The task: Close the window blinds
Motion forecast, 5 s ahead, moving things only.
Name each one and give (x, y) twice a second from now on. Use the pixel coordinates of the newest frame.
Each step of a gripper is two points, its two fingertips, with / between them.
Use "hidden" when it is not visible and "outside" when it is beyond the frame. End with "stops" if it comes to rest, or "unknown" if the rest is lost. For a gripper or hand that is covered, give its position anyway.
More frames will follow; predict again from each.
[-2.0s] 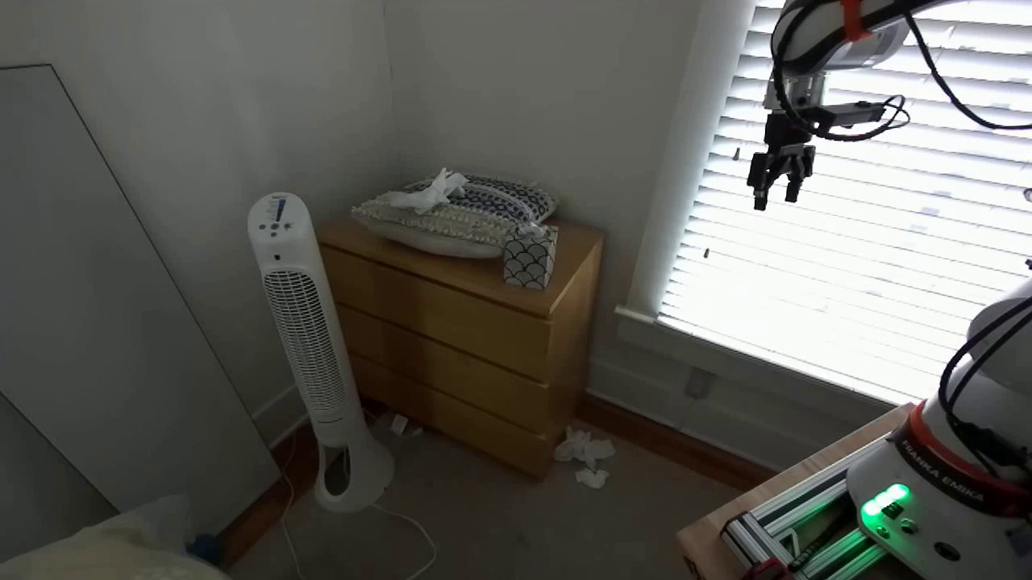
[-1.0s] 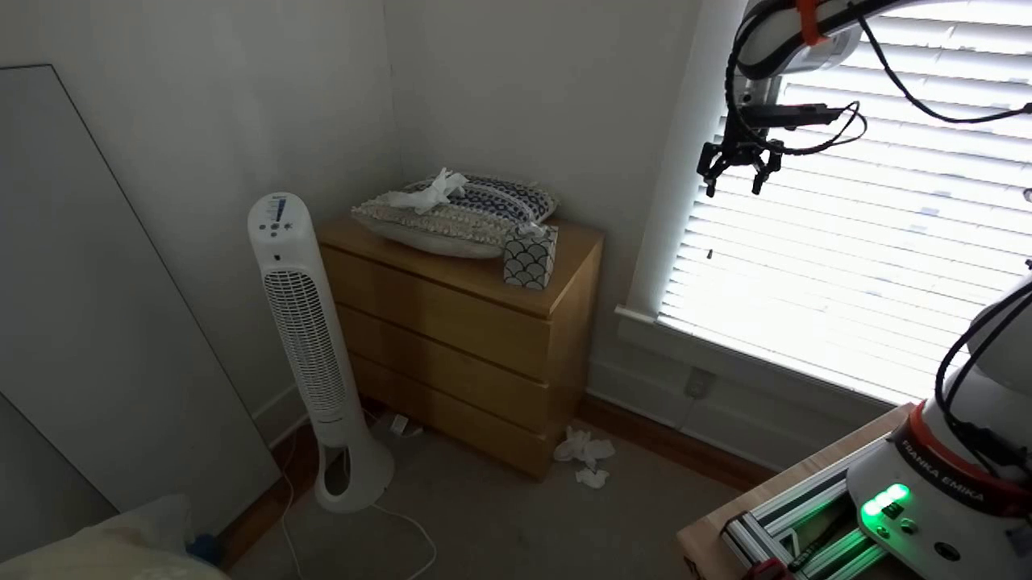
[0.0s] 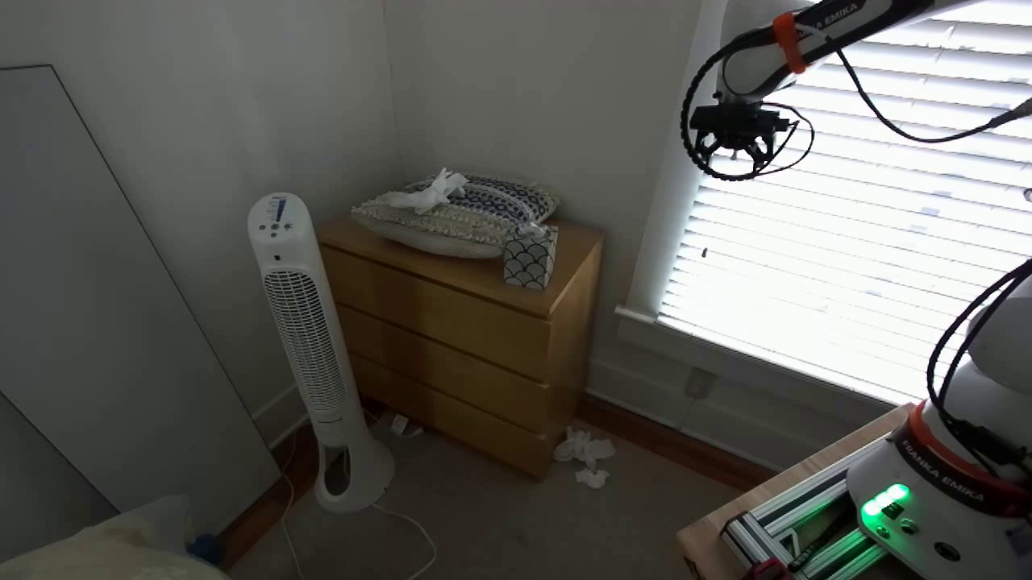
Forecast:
gripper: (753, 175)/(711, 170) (759, 171)/(718, 165) (739, 170)/(702, 159) (741, 164)/(707, 153) (739, 156)/(712, 146) (737, 154)/(716, 147) stops

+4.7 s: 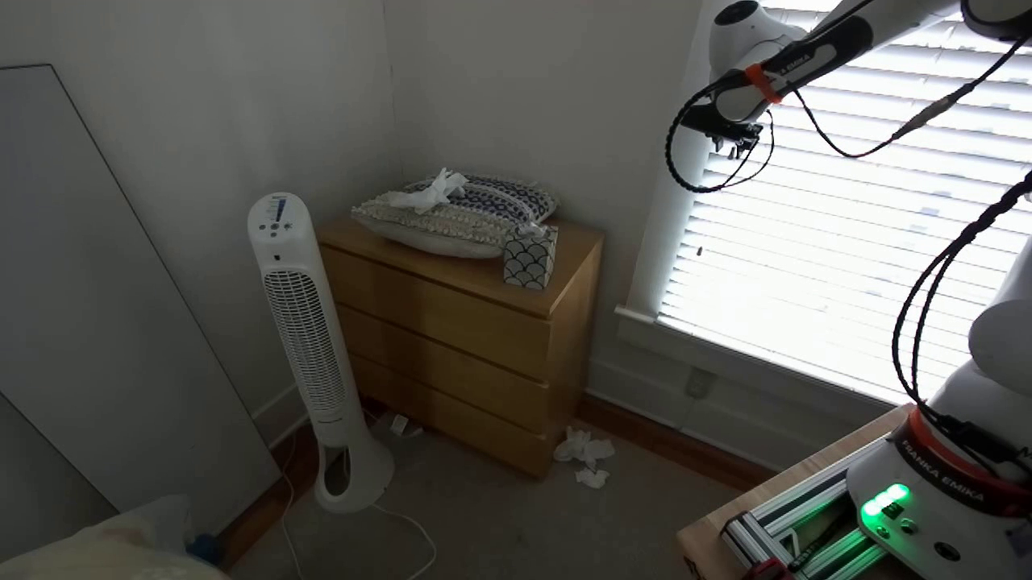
blind cord tassel: (730, 151) (737, 154) (733, 153) (726, 152) (718, 158) (709, 174) (700, 200) (691, 225) (685, 240) (685, 240) (695, 243)
blind cord tassel: (698, 251) (710, 254) (713, 255) (706, 252) (701, 247) (709, 238) (717, 213) (724, 188) (732, 171) (740, 167) (744, 166)
gripper: (739, 155)/(721, 149) (739, 155)/(720, 149) (741, 152)/(723, 146) (734, 153)/(728, 151) (722, 158)/(716, 157) (718, 175)/(712, 174) (709, 210)/(702, 208) (694, 233)/(688, 232) (690, 254)/(685, 253) (690, 248)/(675, 245) (689, 209)/(661, 201)

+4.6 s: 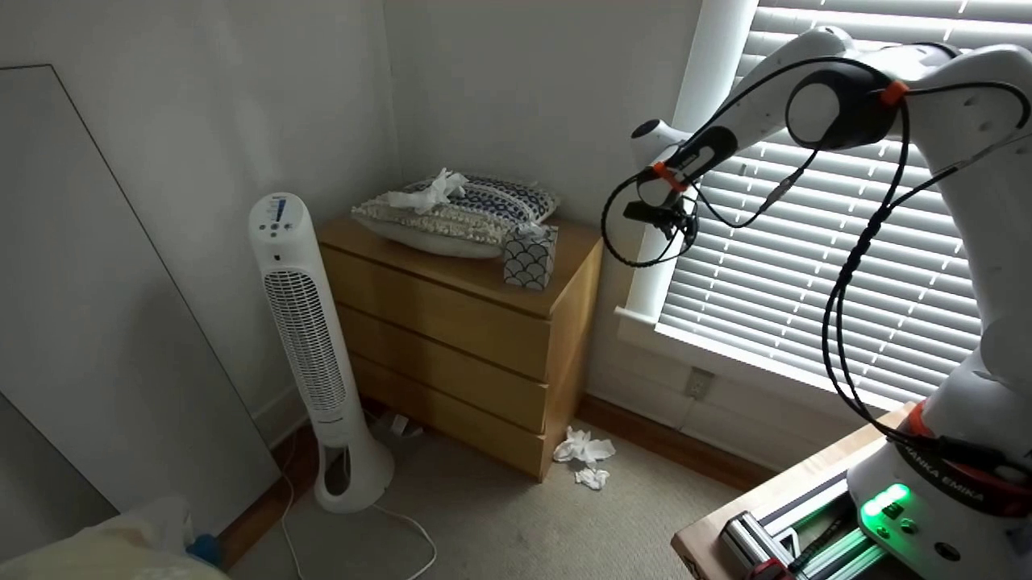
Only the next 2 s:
blind cord tassel: (685, 240) (697, 244) (709, 248) (703, 246) (697, 243)
gripper: (689, 243)/(672, 239) (689, 198)/(660, 190) (718, 150)/(682, 143) (769, 115)/(724, 111) (798, 95)/(750, 91)

